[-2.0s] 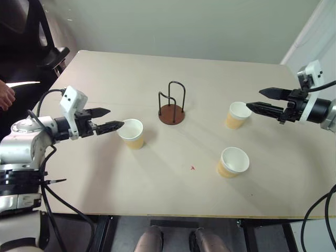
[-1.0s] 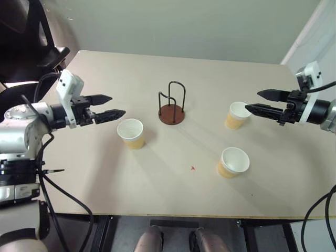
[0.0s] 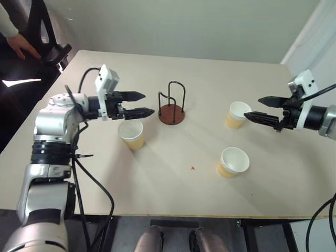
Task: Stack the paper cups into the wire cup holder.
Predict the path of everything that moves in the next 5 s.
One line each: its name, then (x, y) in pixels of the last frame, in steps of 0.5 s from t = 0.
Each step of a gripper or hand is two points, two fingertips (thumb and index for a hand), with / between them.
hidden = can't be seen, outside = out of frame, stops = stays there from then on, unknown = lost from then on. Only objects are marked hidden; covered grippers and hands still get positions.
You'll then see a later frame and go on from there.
wire cup holder with wooden base: (172, 107) (172, 107) (172, 107) (174, 107) (176, 108) (181, 111) (185, 124) (197, 139) (199, 144) stops
left gripper: (146, 96)/(155, 111) (148, 99)/(158, 113) (163, 103)/(173, 119) (170, 104)/(181, 118) (175, 105)/(185, 116) (181, 108)/(186, 114) (186, 121)/(188, 124) (197, 137)/(200, 141) (204, 144)/(202, 151) (200, 139)/(193, 161) (179, 110)/(177, 133)
right gripper: (258, 100)/(244, 114) (248, 99)/(236, 113) (257, 98)/(244, 113) (259, 99)/(246, 114) (261, 100)/(248, 115) (262, 103)/(249, 118) (267, 105)/(254, 120) (272, 107)/(259, 122) (272, 107)/(258, 122) (274, 107)/(260, 122) (267, 101)/(253, 118)
human hand: (24, 59)/(39, 58) (22, 62)/(36, 68) (75, 61)/(88, 65) (81, 64)/(100, 70) (83, 64)/(105, 71) (83, 64)/(106, 71) (87, 64)/(109, 71) (88, 65)/(110, 72) (88, 64)/(110, 71) (82, 64)/(101, 76) (73, 70)/(89, 79)

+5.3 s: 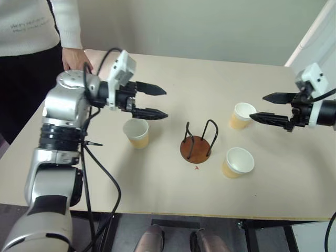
yellow paper cup: (243, 116) (243, 116) (244, 116) (247, 104) (222, 96) (206, 106) (207, 115) (201, 132) (198, 140) stops
left gripper: (167, 93)/(168, 115) (161, 93)/(164, 115) (163, 95)/(166, 118) (167, 97)/(170, 121) (172, 101)/(174, 125) (172, 103)/(173, 127) (169, 103)/(170, 127) (168, 104)/(169, 128) (162, 108)/(161, 133) (148, 121)/(145, 148) (135, 126)/(132, 153)
right gripper: (262, 98)/(249, 115) (253, 105)/(245, 124) (247, 113)/(243, 126) (249, 104)/(245, 111) (229, 95)/(224, 104) (212, 107)/(208, 115) (211, 117)/(208, 124) (207, 113)/(207, 129) (220, 86)/(218, 105) (230, 70)/(226, 91) (228, 85)/(230, 107)

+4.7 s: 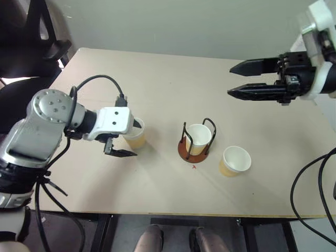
yellow paper cup: (198, 140) (198, 140) (198, 140) (198, 140) (198, 140) (198, 140) (203, 139) stops
yellow paper cup: (134, 133) (131, 133) (131, 133) (138, 122) (159, 105) (197, 87) (212, 108) (208, 114) (211, 121) (206, 134) (206, 135)
yellow paper cup: (236, 161) (236, 161) (236, 161) (236, 161) (236, 161) (236, 161) (239, 161) (241, 161) stops
left gripper: (142, 128)/(138, 155) (131, 125)/(129, 152) (129, 129)/(126, 155) (140, 127)/(141, 137) (162, 112)/(165, 118) (195, 91)/(201, 102) (209, 109)/(212, 122) (206, 116)/(208, 129) (208, 123)/(209, 134) (216, 123)/(198, 144) (211, 85)/(203, 113)
right gripper: (229, 71)/(227, 92) (227, 94)/(231, 117) (228, 96)/(232, 117) (228, 101)/(232, 122) (233, 97)/(235, 118) (240, 78)/(242, 101) (251, 79)/(250, 103) (255, 82)/(253, 105) (255, 85)/(251, 107) (257, 88)/(253, 110) (255, 131)/(251, 150)

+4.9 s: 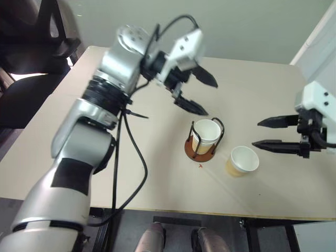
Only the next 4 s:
yellow paper cup: (243, 161) (243, 161) (241, 159) (245, 158) (253, 119) (217, 98) (212, 109) (208, 120) (204, 129)
left gripper: (217, 87)/(208, 114) (184, 78)/(180, 106) (180, 76)/(177, 106) (172, 83)/(170, 110) (148, 94)/(148, 119) (152, 94)/(152, 119) (154, 94)/(153, 119) (156, 94)/(155, 119) (160, 94)/(159, 119)
right gripper: (257, 124)/(251, 144) (247, 155)/(247, 177) (244, 159)/(245, 178) (251, 163)/(249, 168) (262, 125)/(258, 130) (227, 104)/(224, 111) (222, 109)/(224, 121) (218, 113)/(223, 131) (208, 111)/(218, 140)

